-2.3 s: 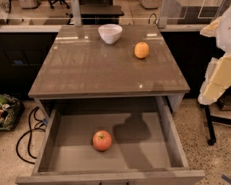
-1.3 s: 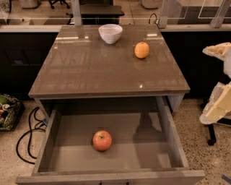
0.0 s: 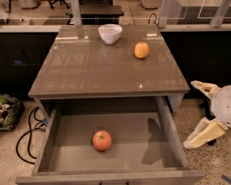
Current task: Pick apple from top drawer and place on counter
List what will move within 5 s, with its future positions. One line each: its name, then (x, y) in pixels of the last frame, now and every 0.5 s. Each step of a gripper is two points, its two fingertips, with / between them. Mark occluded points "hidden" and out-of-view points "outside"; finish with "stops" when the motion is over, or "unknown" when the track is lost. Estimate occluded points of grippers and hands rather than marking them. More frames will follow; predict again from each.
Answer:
robot gripper: (191, 83)/(185, 145) (186, 90)/(180, 149) (181, 98)/(175, 152) (171, 103)/(168, 156) (163, 109)/(161, 162) (161, 109)/(160, 161) (148, 109)/(147, 159) (134, 111)/(134, 157) (125, 111)/(124, 157) (120, 114)/(118, 158) (116, 116)/(113, 159)

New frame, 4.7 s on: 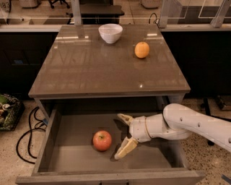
red apple: (102, 141) (102, 141) (102, 141) (102, 140) (101, 140) (100, 139) (100, 140) (103, 139) (110, 134) (118, 128) (127, 122)
robot gripper: (118, 115)/(115, 158) (114, 116)/(111, 159) (110, 117)/(107, 160) (106, 119)/(103, 158) (101, 125)/(99, 153) (97, 129)/(96, 149) (96, 129)/(95, 150) (99, 127)/(98, 149) (106, 122)/(104, 144) (115, 116)/(112, 139) (124, 109)/(121, 133)

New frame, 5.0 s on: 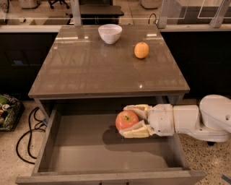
red apple: (127, 122) (119, 105) (111, 87) (105, 76) (103, 75) (101, 72) (99, 69) (101, 70) (102, 70) stops
robot gripper: (124, 109)/(121, 133) (117, 92)/(112, 115) (109, 75)/(103, 97) (103, 64)/(97, 85) (102, 64)/(95, 84) (100, 62)/(93, 80) (98, 59)/(92, 75) (100, 61)/(94, 75) (101, 61)/(94, 75) (101, 61)/(94, 75) (107, 58)/(95, 80)

